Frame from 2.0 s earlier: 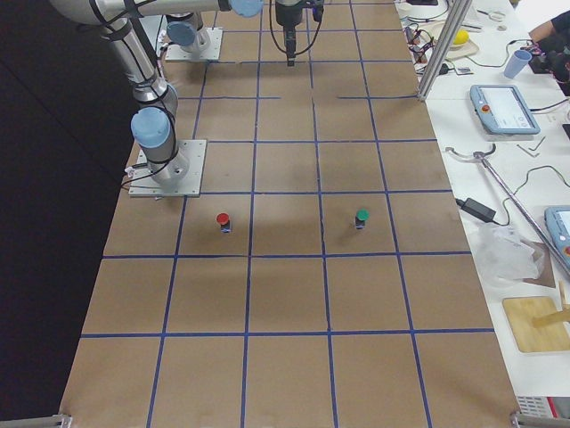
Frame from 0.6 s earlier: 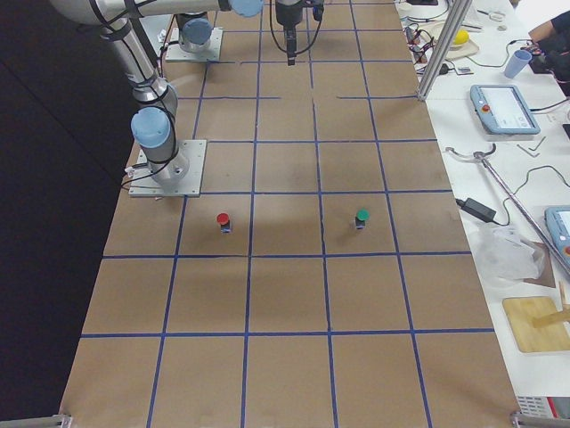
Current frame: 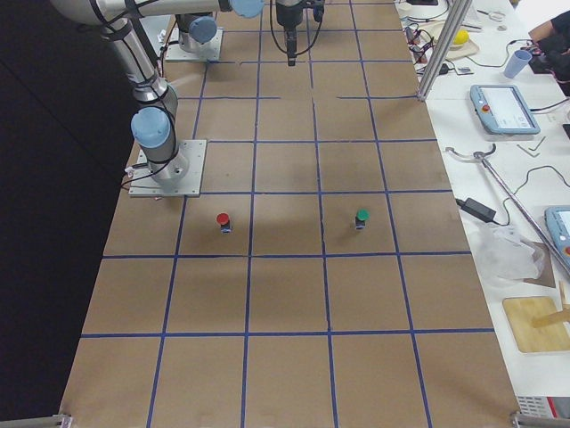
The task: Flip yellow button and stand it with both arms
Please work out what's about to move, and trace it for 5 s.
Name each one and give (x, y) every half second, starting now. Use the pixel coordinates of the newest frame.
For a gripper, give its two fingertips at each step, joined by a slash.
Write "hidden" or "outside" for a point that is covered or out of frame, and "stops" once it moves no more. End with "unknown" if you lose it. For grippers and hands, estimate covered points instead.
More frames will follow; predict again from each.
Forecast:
robot's left gripper: outside outside/(297, 6) (305, 6)/(297, 12) (303, 9)/(299, 12) (302, 6)/(298, 8) (302, 15)/(300, 13) (305, 12)/(305, 4) (309, 7)/outside (303, 8)/outside (300, 7)/outside (299, 5)/outside
robot's right gripper: (290, 48)/(292, 65) (290, 48)/(291, 66) (290, 49)/(292, 67) (291, 49)/(292, 67) (291, 49)/(292, 66) (297, 53)/(296, 71) (306, 58)/(302, 79) (305, 49)/(296, 76) (310, 11)/(292, 37) (312, 10)/(292, 34) (304, 2)/(284, 23)

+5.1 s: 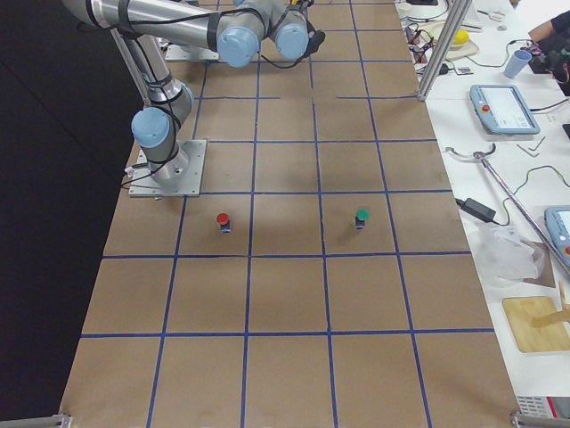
yellow push button: (295, 3) hidden hidden hidden hidden hidden hidden (293, 85) (294, 133) (294, 171) (292, 194)
robot's left gripper: (299, 4)/outside (299, 3)/outside (300, 3)/outside (300, 3)/outside (300, 5)/outside (296, 4)/outside (296, 10)/outside (298, 22)/(301, 5) (301, 16)/(302, 12) (302, 4)/(306, 8) outside
robot's right gripper: outside/(284, 20) outside/(288, 17) outside/(290, 14) outside/(294, 9) outside/(295, 8) outside/(297, 11) (303, 30)/(299, 43) (291, 80)/(293, 91) (292, 130)/(300, 137) (287, 172)/(298, 176) (285, 195)/(297, 193)

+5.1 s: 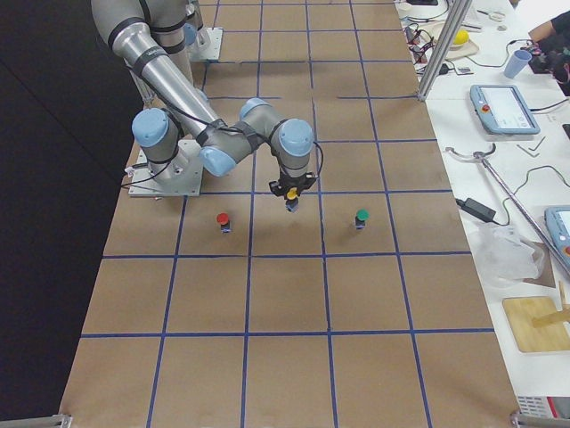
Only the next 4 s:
yellow push button: (291, 201) (289, 211) (286, 218) stops
robot's right gripper: (285, 198)/(297, 195) (279, 210)/(288, 203) (282, 218)/(291, 211) (281, 218)/(290, 211) (282, 217)/(304, 204) (296, 172)/(319, 161) (288, 114)/(315, 114) (291, 64)/(316, 74) (300, 41)/(316, 58)

